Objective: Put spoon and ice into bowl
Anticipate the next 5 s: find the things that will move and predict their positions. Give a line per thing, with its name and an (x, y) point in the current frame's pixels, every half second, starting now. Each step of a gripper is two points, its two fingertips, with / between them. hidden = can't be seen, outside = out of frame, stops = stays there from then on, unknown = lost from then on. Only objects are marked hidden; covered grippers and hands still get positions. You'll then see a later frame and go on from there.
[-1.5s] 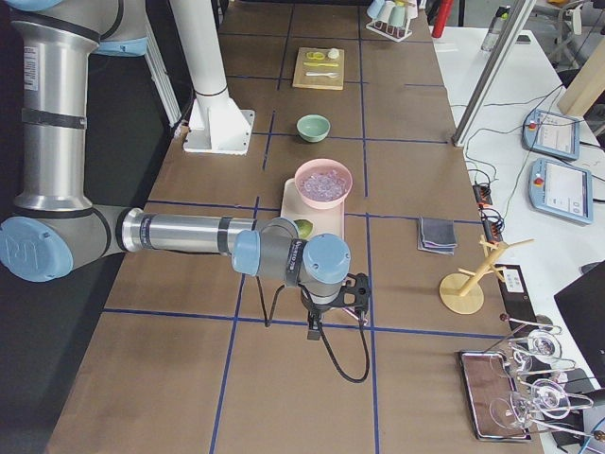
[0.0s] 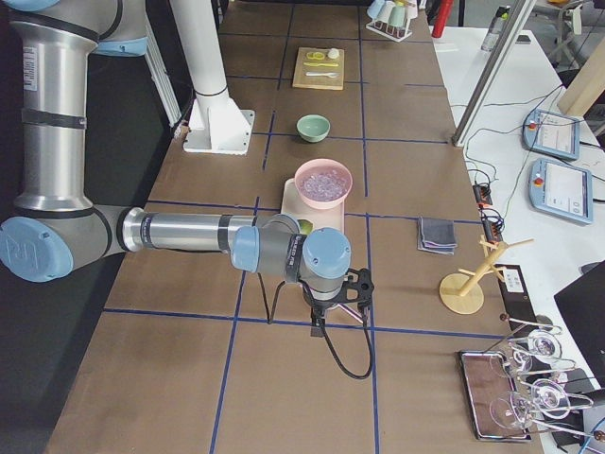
robot's left gripper: outside outside (345, 2)/(343, 9) (336, 25)/(336, 33) (328, 47)/(328, 57) (323, 60)/(322, 70) (323, 65)/(321, 75) (323, 68)/(322, 77) (322, 70)/(321, 78) stops
robot's right gripper: (320, 290)/(318, 325) (322, 285)/(321, 320) (327, 274)/(328, 309) (329, 269)/(330, 304) (328, 262)/(329, 297) stops

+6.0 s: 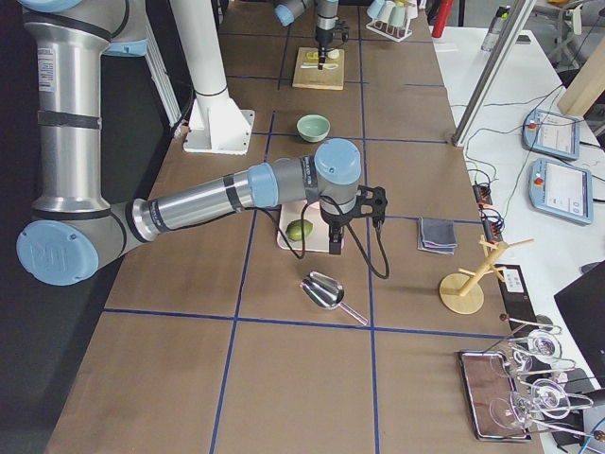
white plastic spoon: (318, 67) (308, 84) (298, 102) hidden hidden hidden hidden hidden hidden hidden hidden
robot's left gripper: (317, 69)/(317, 70) (304, 88)/(305, 90) (297, 103)/(298, 105) (301, 115)/(301, 117) (303, 120)/(303, 122) (305, 113)/(307, 123) (311, 92)/(311, 103) (310, 65)/(310, 75) (310, 52)/(309, 62) stops
robot's right gripper: (337, 216)/(336, 247) (342, 183)/(339, 211) (342, 166)/(339, 192) (335, 154)/(333, 178) (331, 147)/(330, 170) (329, 146)/(328, 169) (324, 154)/(324, 175) (324, 162)/(324, 182) (320, 173)/(321, 190) (321, 178)/(322, 193) (321, 181)/(322, 194)

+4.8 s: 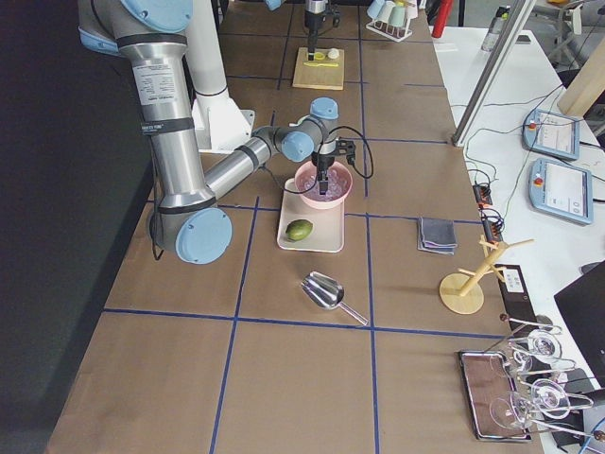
clear ice cube: (323, 192) (324, 190) (324, 188) (322, 171) (319, 149) (317, 128) (316, 127) hidden hidden hidden hidden
robot's left gripper: (311, 51)/(309, 61) (311, 51)/(309, 61) (311, 50)/(309, 60) (318, 40)/(315, 50) (329, 17)/(324, 28) outside/(321, 10) outside/(328, 2) outside outside outside outside
robot's right gripper: (321, 180)/(322, 194) (321, 183)/(322, 192) (324, 177)/(324, 182) (327, 145)/(328, 150) (321, 125)/(321, 130) (316, 118)/(316, 122) (315, 113)/(316, 121) (324, 103)/(325, 119) (345, 126)/(349, 144) (357, 181)/(366, 203) (354, 223)/(362, 252)

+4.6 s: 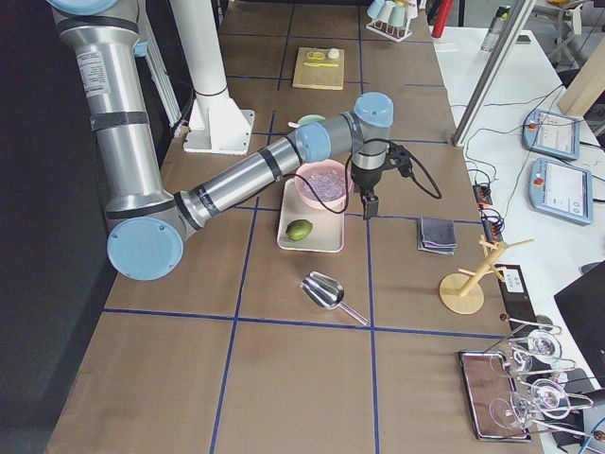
robot's right gripper: (357, 192)/(366, 217) (352, 232)/(360, 262) (347, 273)/(353, 307) (335, 302)/(339, 338) (333, 304)/(333, 340) (335, 303)/(335, 338) stops

